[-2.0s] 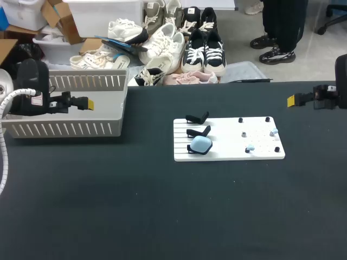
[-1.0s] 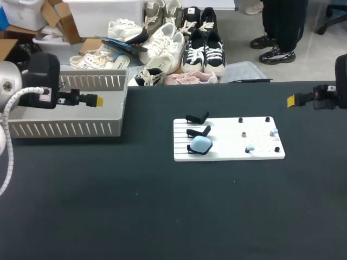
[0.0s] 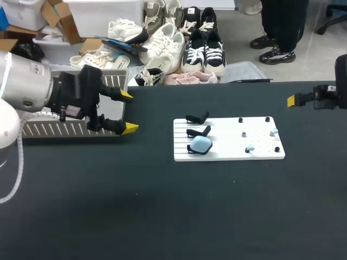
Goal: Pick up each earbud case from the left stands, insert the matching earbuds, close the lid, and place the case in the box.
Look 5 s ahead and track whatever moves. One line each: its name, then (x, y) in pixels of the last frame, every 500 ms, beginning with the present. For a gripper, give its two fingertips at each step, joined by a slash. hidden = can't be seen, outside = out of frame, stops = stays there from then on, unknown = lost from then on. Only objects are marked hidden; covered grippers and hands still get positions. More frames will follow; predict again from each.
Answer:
light blue earbud case: (201, 144) (201, 144) (201, 144) (201, 144) (201, 144) (201, 144) (201, 144) (201, 144) (201, 144) (201, 141) (202, 135)
robot's left gripper: (131, 101)/(135, 128) (152, 108)/(154, 134) (170, 117)/(173, 143) (181, 126)/(184, 152) (188, 129)/(193, 154) (191, 133)/(196, 157) (194, 134)/(198, 155) (197, 137)/(201, 153) (197, 140)/(200, 150) (197, 142)/(199, 149) (197, 141)/(199, 148)

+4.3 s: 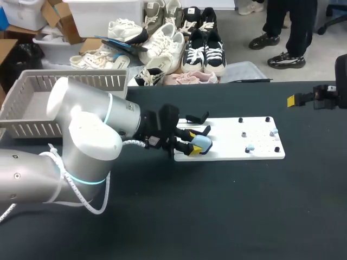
light blue earbud case: (201, 144) (202, 138) (202, 132) (203, 126) (212, 115) (224, 114) (229, 115) (230, 115) (230, 116) (230, 115) (230, 110)
robot's left gripper: (197, 141)/(200, 150) (198, 142)/(199, 149) (197, 137)/(198, 143) (201, 125)/(203, 132) (211, 114)/(213, 121) (222, 113)/(225, 120) (226, 116)/(229, 123) (226, 119)/(229, 126) (228, 123)/(229, 131) (228, 115)/(229, 122) (231, 104)/(233, 111)
robot's right gripper: (290, 103)/(314, 105) (290, 103)/(314, 105) (290, 103)/(314, 105) (284, 105)/(308, 105) (260, 116)/(283, 111) (240, 122)/(262, 116) (238, 123)/(260, 116) (238, 122)/(259, 115) (241, 116)/(262, 110) (260, 115)/(283, 108) (273, 125)/(299, 121)

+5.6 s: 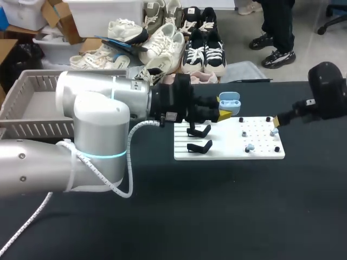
robot's right gripper: (276, 123)/(302, 119) (276, 121)/(303, 117) (276, 122)/(303, 118) (278, 125)/(304, 116) (280, 134)/(305, 119) (274, 137)/(299, 125) (271, 135)/(296, 125) (265, 136)/(291, 124) (268, 137)/(290, 126) (272, 134)/(284, 128) (272, 136)/(284, 130)

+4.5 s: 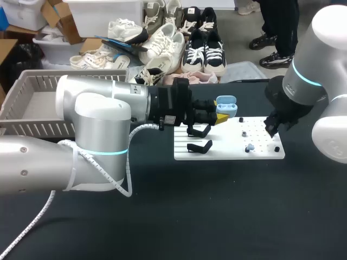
robot's right gripper: (272, 134)/(284, 128) (272, 136)/(284, 130) (271, 134)/(282, 129) (271, 134)/(281, 130) (272, 133)/(280, 130) (273, 132)/(278, 130) (272, 134)/(280, 131) (273, 134)/(279, 132) (274, 134)/(278, 132) (274, 133)/(279, 131) (274, 130)/(278, 128)

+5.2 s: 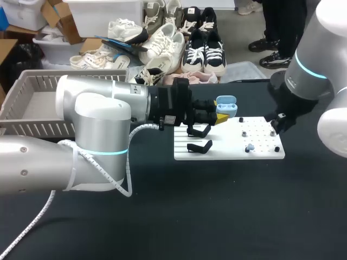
light blue earbud: hidden hidden hidden (292, 135) (287, 127) (273, 110) (258, 103) (242, 100) (231, 98) (230, 101) (229, 103)
robot's right gripper: (277, 131)/(282, 129) (278, 131)/(282, 129) (283, 134)/(288, 133) (290, 136)/(296, 136) (284, 129)/(290, 131) (273, 110)/(279, 112) (250, 100)/(255, 103) (235, 98)/(240, 100) (230, 98)/(235, 101) (229, 101)/(234, 103) (229, 104)/(234, 106)

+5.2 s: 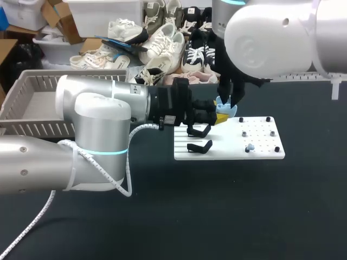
robot's right gripper: (228, 104)/(233, 106) (227, 105)/(232, 107) (228, 103)/(233, 106) (228, 103)/(233, 106) (229, 104)/(234, 106) (230, 104)/(234, 106) (228, 105)/(233, 108) (228, 106)/(233, 108) (226, 107)/(236, 112) (233, 122)/(248, 128) (247, 140)/(261, 144)

